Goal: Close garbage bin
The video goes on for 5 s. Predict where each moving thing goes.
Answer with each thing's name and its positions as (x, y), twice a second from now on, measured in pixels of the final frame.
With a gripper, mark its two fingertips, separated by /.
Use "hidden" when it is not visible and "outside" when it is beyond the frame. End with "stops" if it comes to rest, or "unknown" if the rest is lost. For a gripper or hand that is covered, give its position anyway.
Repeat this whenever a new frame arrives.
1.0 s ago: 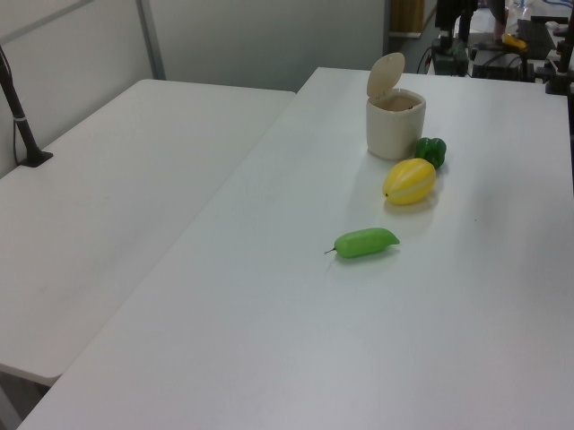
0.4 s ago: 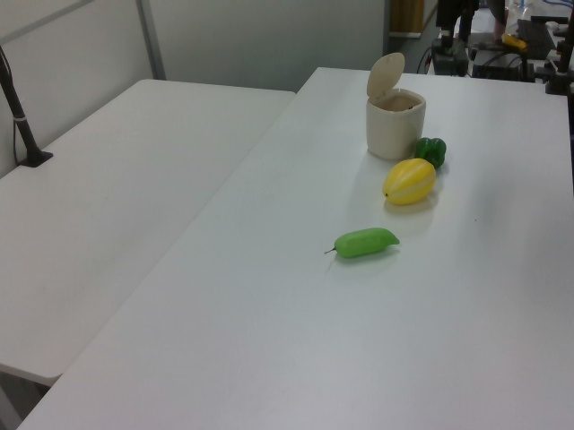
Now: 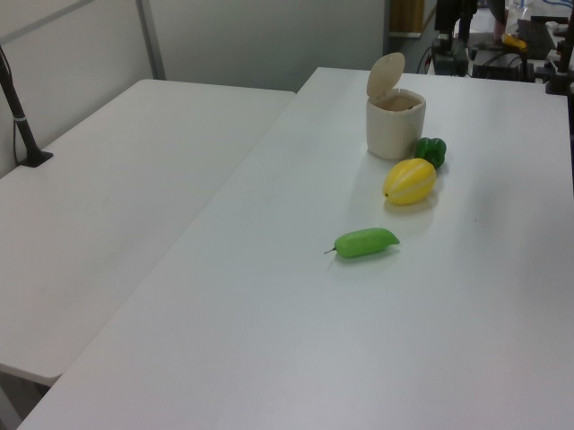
gripper: (464, 38)/(446, 50) (448, 46)/(434, 54) (407, 52)/(406, 52) (387, 33)/(387, 32) (377, 33)/(376, 33) (379, 28)/(378, 28) (380, 40)/(380, 40) (382, 46)/(382, 46) (390, 66)/(390, 66) (395, 82)/(395, 82) (394, 93)/(394, 93)

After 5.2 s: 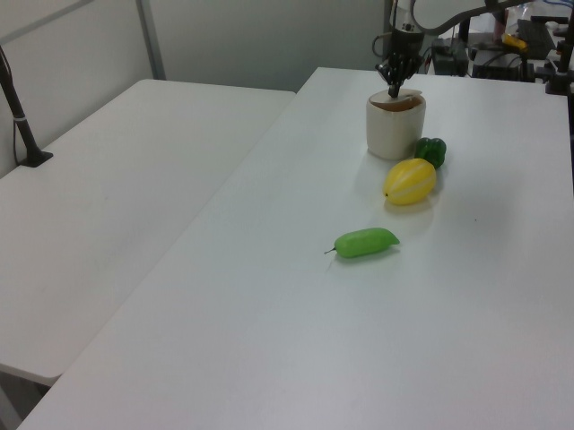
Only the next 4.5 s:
gripper: (393, 96)/(392, 96) (391, 104)/(391, 104) (391, 105)/(391, 105) (392, 106)/(391, 106) (392, 104)/(391, 104) (395, 84)/(393, 85) (412, 80)/(403, 83) (452, 64)/(438, 72) (474, 64)/(458, 75) (494, 56)/(479, 68)

